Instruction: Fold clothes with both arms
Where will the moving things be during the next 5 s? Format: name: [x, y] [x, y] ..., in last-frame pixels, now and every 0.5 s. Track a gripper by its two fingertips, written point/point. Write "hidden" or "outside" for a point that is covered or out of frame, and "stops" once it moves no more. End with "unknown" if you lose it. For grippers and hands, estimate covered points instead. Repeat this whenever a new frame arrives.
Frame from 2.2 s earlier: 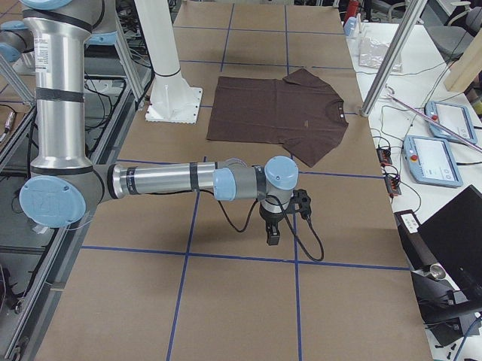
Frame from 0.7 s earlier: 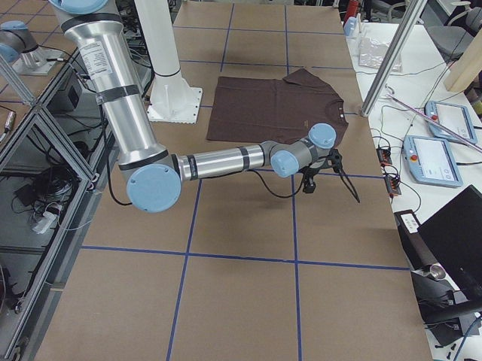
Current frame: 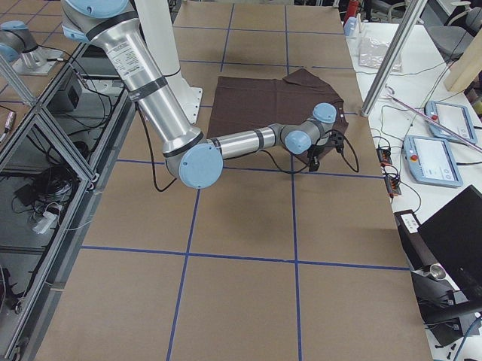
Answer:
robot's left gripper: outside/[270, 0] outside outside outside outside outside outside [276, 4]/[273, 8] [285, 37]/[285, 42] [296, 57]/[298, 64] [299, 63]/[300, 69]
robot's right gripper: [309, 158]/[310, 171] [310, 156]/[309, 170] [310, 160]/[309, 168] [310, 158]/[310, 161] [308, 138]/[308, 139] [311, 129]/[311, 130] [312, 127]/[312, 128] [308, 118]/[307, 129] [303, 120]/[301, 137] [297, 123]/[295, 141] [296, 124]/[293, 142]

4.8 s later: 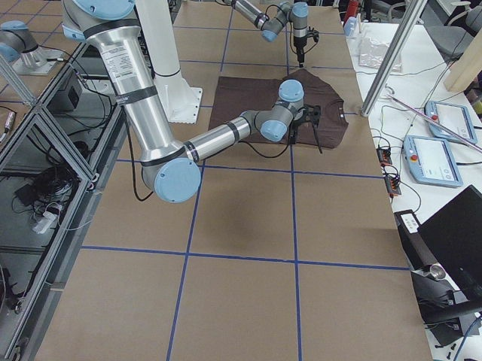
robot's left gripper: [298, 61]/[300, 67] [299, 65]/[300, 70] [300, 67]/[301, 71] [302, 70]/[302, 70] [307, 72]/[307, 72] [303, 83]/[303, 84] [305, 86]/[306, 86] [306, 85]/[306, 85] [284, 75]/[286, 78] [276, 70]/[279, 73] [273, 67]/[277, 70]
robot's right gripper: [296, 124]/[293, 142] [296, 125]/[293, 143] [296, 125]/[293, 143] [296, 126]/[293, 144] [296, 126]/[293, 144] [296, 128]/[293, 145] [295, 129]/[292, 147] [293, 129]/[290, 146] [268, 122]/[262, 137] [234, 122]/[225, 135] [214, 129]/[203, 141]

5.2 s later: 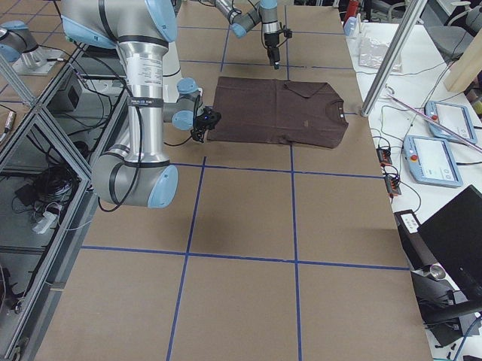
robot's left gripper: [272, 66]/[276, 70] [271, 65]/[275, 69] [271, 65]/[275, 69] [270, 65]/[274, 68] [246, 69]/[250, 73] [231, 73]/[233, 79] [224, 75]/[226, 81] [219, 76]/[222, 82] [220, 77]/[221, 80] stops
robot's right gripper: [212, 129]/[202, 142] [211, 130]/[202, 143] [209, 136]/[205, 141] [207, 137]/[207, 137] [207, 131]/[207, 132] stops

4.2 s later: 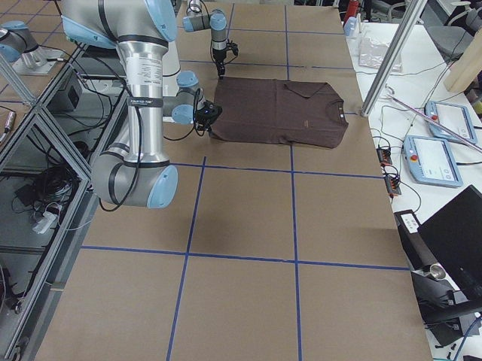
dark brown T-shirt: [276, 112] [276, 112] [276, 112] [276, 112] [276, 112] [276, 112] [276, 112] [276, 112] [275, 112] [267, 114] [275, 115]
robot's left gripper: [220, 76]/[221, 80] [219, 76]/[221, 80] [220, 78]/[220, 78] [218, 76]/[218, 76] [217, 76]/[218, 77] [217, 76]/[219, 80] [218, 76]/[219, 80] [218, 77]/[219, 80] [218, 77]/[218, 77] [213, 72]/[213, 72] [216, 70]/[216, 70]
robot's right gripper: [209, 131]/[209, 131] [209, 131]/[209, 131] [209, 131]/[209, 132] [209, 129]/[209, 130] [208, 129]/[208, 129] [209, 129]/[208, 130] [209, 129]/[208, 130] [209, 130]/[208, 130] [208, 130]/[208, 130] [195, 128]/[195, 129] [205, 125]/[205, 126]

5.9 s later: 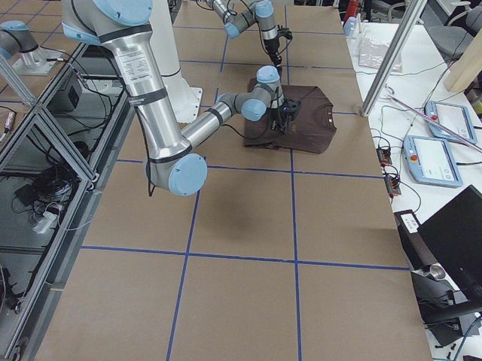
dark brown T-shirt: [289, 117] [292, 117] [295, 117] [297, 117] [297, 117] [297, 117] [297, 117] [296, 117] [296, 117] [293, 117] [259, 126]
robot's left gripper: [278, 70]/[278, 70] [300, 74]/[300, 74] [310, 78]/[310, 78] [314, 78]/[314, 78] [311, 79]/[314, 81] [310, 78]/[313, 79] stops
robot's right gripper: [282, 132]/[282, 132] [312, 140]/[312, 140] [317, 143]/[316, 143] [316, 145]/[316, 145] [316, 138]/[313, 145] [283, 136]/[276, 145] [267, 136]/[260, 145] [263, 139]/[257, 147] [262, 142]/[259, 145] [257, 140]/[257, 140] [223, 129]/[222, 129]

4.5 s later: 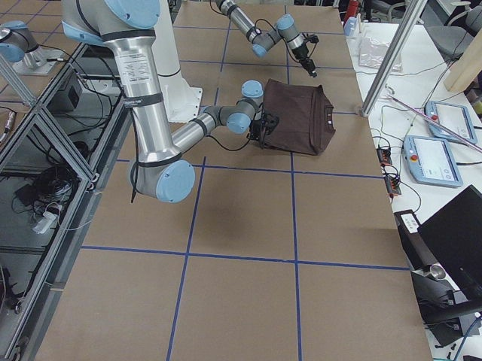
dark brown T-shirt: [293, 117] [259, 126] [234, 132] [227, 134] [227, 134] [227, 134] [236, 130] [251, 123] [267, 117] [276, 113] [279, 112]
robot's left gripper: [312, 75]/[315, 77] [309, 75]/[312, 76] [296, 74]/[299, 74] [265, 75]/[269, 75] [240, 87]/[244, 89] [239, 90]/[242, 93] [240, 93]/[241, 95] [249, 86]/[249, 86] [287, 78]/[287, 78] [319, 81]/[320, 81] [309, 72]/[313, 73]
robot's right gripper: [257, 140]/[257, 140] [223, 129]/[222, 129] [177, 119]/[175, 122] [202, 104]/[193, 118] [236, 105]/[225, 121] [239, 107]/[228, 123] [239, 108]/[228, 124] [240, 107]/[229, 122] [244, 106]/[233, 121] [251, 103]/[241, 118] [260, 105]/[251, 119]

